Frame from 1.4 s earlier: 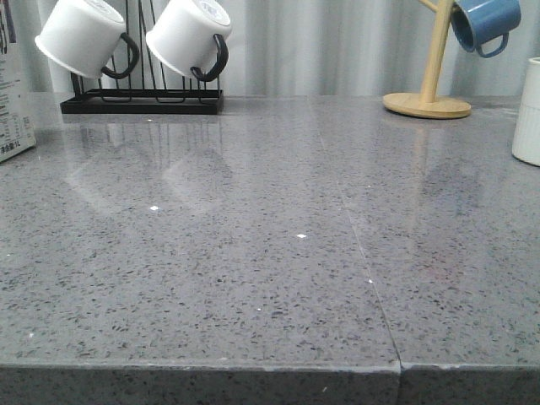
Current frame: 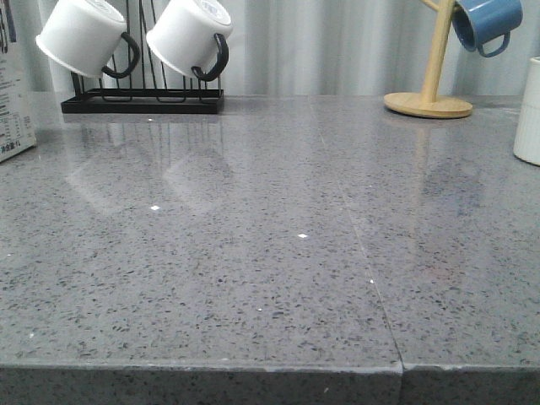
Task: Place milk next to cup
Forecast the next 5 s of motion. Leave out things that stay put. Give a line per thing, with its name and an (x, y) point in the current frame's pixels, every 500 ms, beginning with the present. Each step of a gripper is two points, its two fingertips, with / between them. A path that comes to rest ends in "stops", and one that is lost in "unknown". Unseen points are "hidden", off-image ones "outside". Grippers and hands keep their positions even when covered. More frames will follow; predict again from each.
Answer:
white HOME mug: (537, 112) (537, 112) (537, 112) (537, 112) (538, 110) (520, 107) (422, 104) (325, 102) (285, 106) (284, 113) (283, 113)
robot's right gripper: outside outside outside outside outside outside (428, 67)/(431, 68) (324, 102)/(327, 102) (316, 104)/(323, 103) (324, 102)/(338, 102) (397, 80)/(405, 81)

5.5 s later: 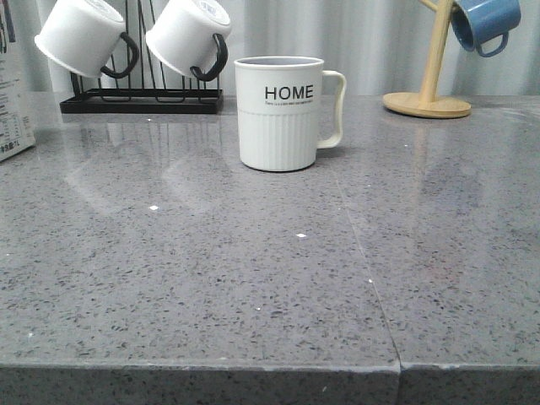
blue and white milk carton: (5, 80) (5, 80) (5, 80) (5, 80) (5, 80) (9, 68) (36, 54) (140, 64) (186, 70) (193, 73) (194, 74)
robot's left gripper: outside outside outside outside outside outside outside (112, 43)/(158, 32) (154, 45)/(204, 33) (140, 46)/(203, 30) outside

